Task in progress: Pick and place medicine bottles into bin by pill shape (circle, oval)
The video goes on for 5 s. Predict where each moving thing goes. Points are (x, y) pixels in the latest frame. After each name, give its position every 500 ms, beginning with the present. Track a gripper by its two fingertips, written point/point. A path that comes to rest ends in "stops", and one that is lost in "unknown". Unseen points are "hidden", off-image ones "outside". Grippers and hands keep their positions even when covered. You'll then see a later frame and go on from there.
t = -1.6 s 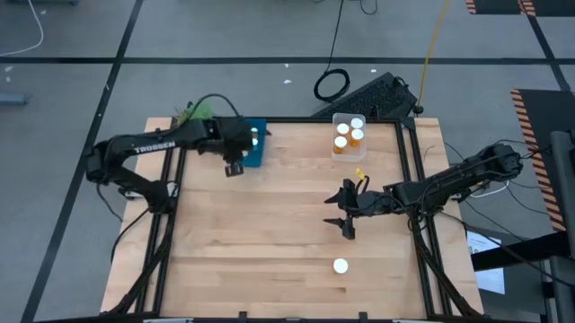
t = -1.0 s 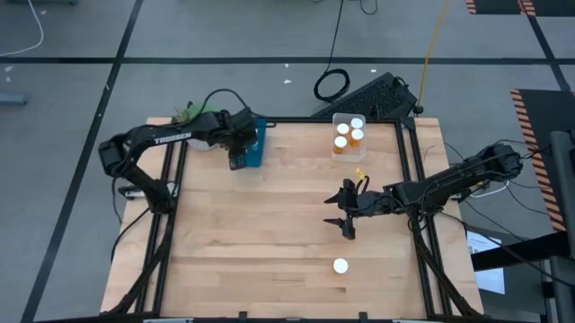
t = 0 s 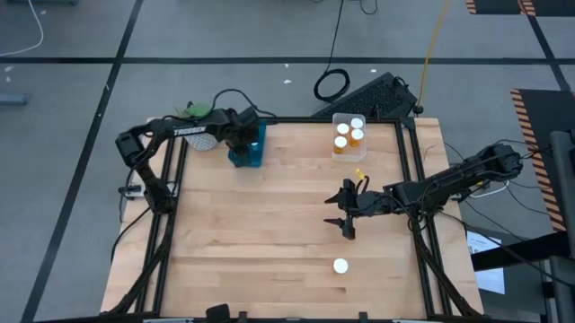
orange pill bottle with white cap: (341, 266) (341, 266) (341, 266) (341, 266) (341, 266) hidden hidden hidden hidden hidden (343, 172)
robot's left gripper: (240, 145)/(242, 152) (239, 142)/(242, 152) (238, 140)/(241, 151) (245, 148)/(248, 159) (248, 160)/(250, 171) (253, 170)/(255, 182) (255, 169)/(257, 182) stops
robot's right gripper: (324, 219)/(325, 202) (324, 219)/(325, 202) (323, 220)/(324, 204) (333, 239)/(333, 221) (341, 267)/(341, 248) (341, 275)/(341, 252) (341, 277)/(339, 255) (339, 273)/(337, 257) (338, 271)/(337, 257) (332, 240)/(334, 227) (341, 175)/(346, 164)

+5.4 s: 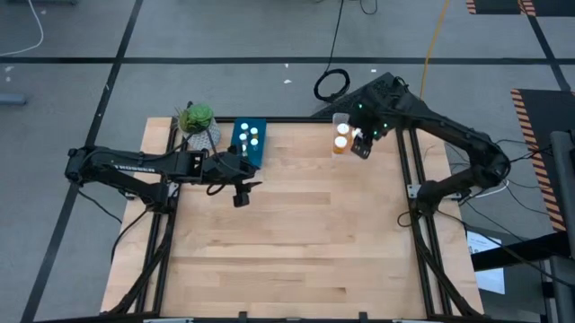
orange pill bottle with white cap: (358, 137) hidden hidden hidden hidden hidden hidden (354, 152) stops
robot's left gripper: (260, 169)/(261, 182) (261, 170)/(263, 183) (261, 170)/(263, 183) (262, 170)/(263, 183) (262, 170)/(263, 183) (255, 167)/(257, 179) (245, 170)/(246, 174) (241, 176)/(241, 178) (242, 183)/(242, 183) (241, 191)/(241, 191) (239, 185)/(239, 185)
robot's right gripper: (355, 145)/(360, 135) (349, 144)/(354, 135) (350, 149)/(355, 140) (349, 153)/(354, 145) (348, 155)/(355, 144) (350, 148)/(358, 137) (347, 162)/(351, 151) (350, 179)/(351, 176) (349, 191)/(349, 191) (354, 197)/(354, 197) (359, 197)/(359, 197)

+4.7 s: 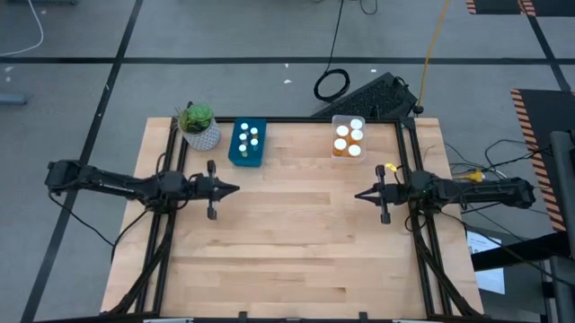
robot's left gripper: (240, 188)/(240, 188) (239, 186)/(239, 186) (237, 184)/(237, 184) (232, 181)/(232, 181) (230, 180)/(230, 180) (228, 190)/(228, 190) stops

